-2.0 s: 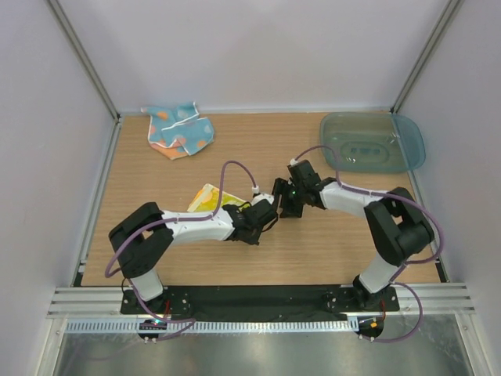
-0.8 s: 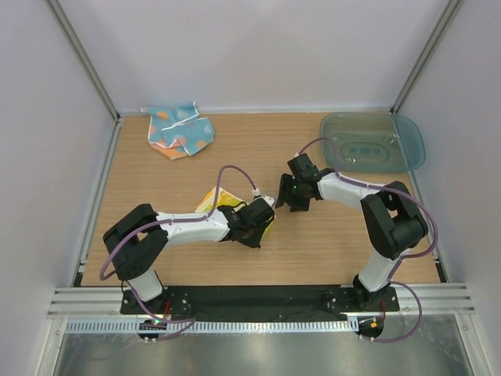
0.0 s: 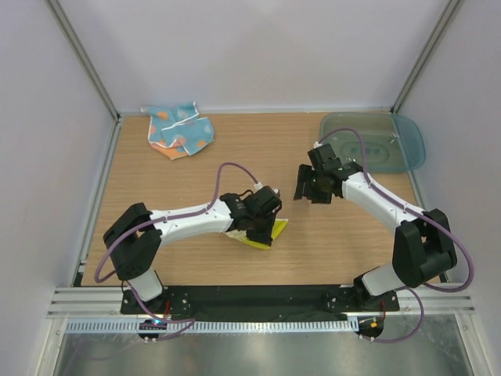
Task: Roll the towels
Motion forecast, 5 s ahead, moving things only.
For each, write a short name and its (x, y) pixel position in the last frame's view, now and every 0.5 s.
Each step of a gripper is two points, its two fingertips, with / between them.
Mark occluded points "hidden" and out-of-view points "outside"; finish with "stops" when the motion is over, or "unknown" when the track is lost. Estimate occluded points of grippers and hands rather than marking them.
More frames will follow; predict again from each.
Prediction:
yellow and white towel: (252, 223) (250, 225) (246, 225) (241, 225) stops
robot's left gripper: (270, 243)/(270, 243) (258, 245)/(258, 245) (252, 240)/(252, 240) (246, 243)/(246, 243) stops
robot's right gripper: (295, 198)/(312, 201) (288, 196)/(304, 199) (277, 205)/(288, 206) (265, 220)/(269, 220) (255, 226)/(257, 226) (253, 227)/(255, 227) (270, 211)/(272, 212) (269, 203)/(278, 204) (267, 229)/(279, 231) (262, 229)/(268, 230) (262, 228)/(264, 228)

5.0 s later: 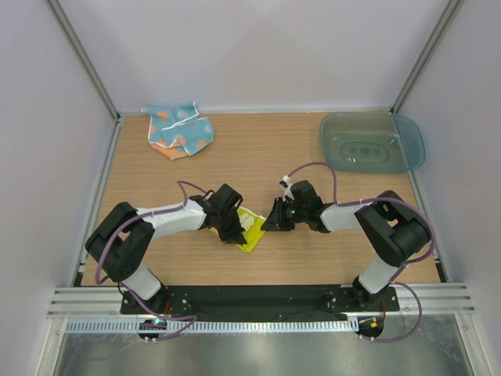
yellow and white towel: (239, 225) (238, 225) (238, 225) (238, 225) (238, 224) (238, 224) (239, 225) (242, 228) (243, 229) (243, 231) (245, 234)
robot's left gripper: (245, 242)/(245, 242) (237, 242)/(238, 242) (228, 239)/(231, 239) (254, 233)/(261, 236) (250, 240)/(261, 244) (248, 244)/(257, 247) (253, 245)/(254, 246) (255, 250)/(256, 250) (255, 251)/(256, 251) stops
robot's right gripper: (262, 228)/(264, 228) (262, 228)/(263, 228) (262, 227)/(264, 227) (263, 227)/(265, 227) (265, 228)/(266, 228) (264, 226)/(265, 227) (262, 220)/(272, 222) (267, 211)/(281, 213) (266, 222)/(268, 223) (266, 226)/(266, 227) (266, 216)/(281, 219)

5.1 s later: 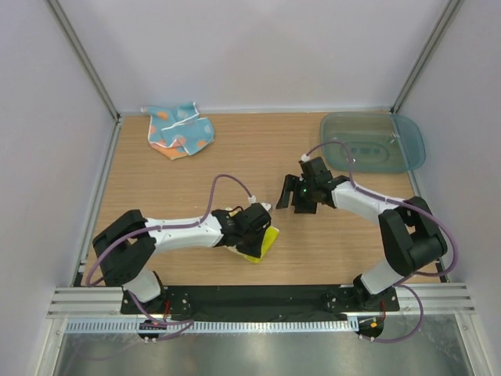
yellow and white towel: (246, 235) (247, 234) (240, 234) (234, 233) (232, 231) (231, 228) (230, 227) (230, 228) (233, 229) (238, 231) (240, 232)
robot's left gripper: (259, 255)/(260, 255) (263, 246)/(263, 245) (257, 247)/(258, 247) (247, 248)/(248, 247) (245, 243)/(246, 242) (245, 241)/(245, 240) (240, 242)/(242, 239) (232, 236)/(236, 234) (246, 235)/(251, 236) (249, 244)/(255, 246) (250, 244)/(257, 247)
robot's right gripper: (277, 207)/(294, 212) (283, 206)/(301, 211) (280, 210)/(297, 214) (265, 225)/(279, 228) (253, 231)/(265, 232) (247, 227)/(253, 227) (249, 228)/(251, 229) (249, 229)/(252, 229) (249, 229)/(252, 229) (252, 232)/(255, 232) (255, 234)/(258, 234)

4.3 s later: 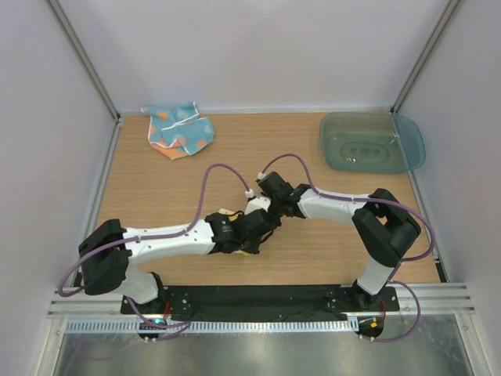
yellow and white towel: (237, 230) (239, 232) (242, 233) (243, 233) (243, 233) (243, 233) (243, 232) (243, 232) (247, 231) (256, 226) (262, 221)
robot's left gripper: (251, 242)/(257, 244) (248, 243)/(255, 245) (252, 245)/(260, 247) (250, 249)/(258, 251) (250, 249)/(258, 251) (250, 250)/(258, 252) (250, 252)/(259, 255) (251, 254)/(256, 257) (252, 254)/(255, 256) (263, 242)/(265, 243) (269, 239)/(271, 240)
robot's right gripper: (251, 231)/(254, 232) (254, 233)/(257, 233) (256, 235)/(260, 236) (257, 229)/(266, 231) (261, 229)/(264, 229) (262, 229)/(265, 229) (262, 229)/(265, 230) (262, 230)/(265, 230) (266, 231)/(268, 232) (279, 223)/(282, 224) (290, 207)/(304, 214)

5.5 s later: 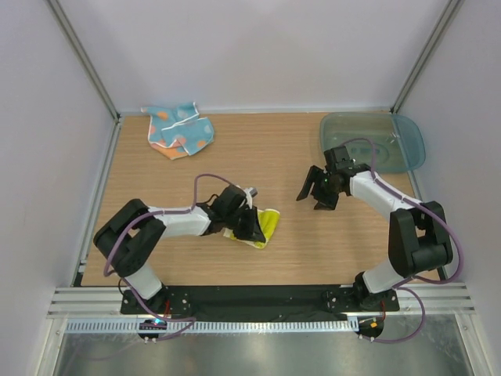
yellow and white towel: (254, 226) (242, 226) (241, 226) (240, 224) (242, 223) (245, 222) (246, 222) (247, 224) (247, 224) (247, 225) (250, 227)
robot's left gripper: (263, 240)/(265, 240) (254, 237)/(255, 236) (253, 234)/(254, 232) (253, 232)/(254, 231) (253, 233)/(254, 230) (243, 227)/(253, 223) (239, 236)/(255, 238) (244, 235)/(262, 239) (248, 233)/(260, 235) (249, 237)/(257, 238) (250, 240)/(260, 242)
robot's right gripper: (298, 199)/(315, 208) (282, 214)/(293, 221) (258, 224)/(265, 228) (250, 222)/(254, 225) (254, 222)/(257, 223) (257, 221)/(260, 221) (255, 224)/(259, 223) (253, 225)/(256, 225) (251, 227)/(257, 228) (250, 226)/(263, 229) (265, 205)/(279, 211)

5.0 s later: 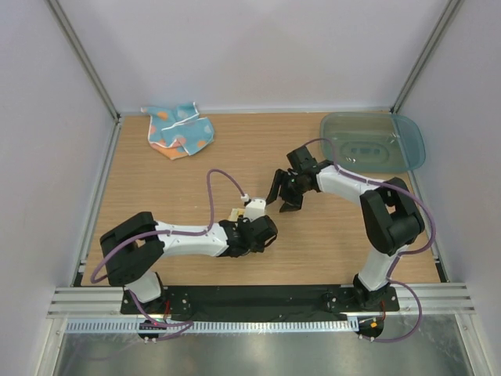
robot's left gripper: (250, 240)/(261, 242) (254, 241)/(264, 245) (258, 244)/(260, 245) (256, 245)/(259, 246) (258, 247)/(260, 248) (246, 241)/(265, 246) (244, 232)/(268, 247) (254, 245)/(269, 257) (256, 243)/(268, 254) (259, 240)/(269, 248) (258, 245)/(269, 254)
robot's right gripper: (265, 205)/(280, 211) (269, 214)/(277, 218) (279, 210)/(295, 216) (276, 222)/(287, 228) (267, 225)/(275, 230) stops

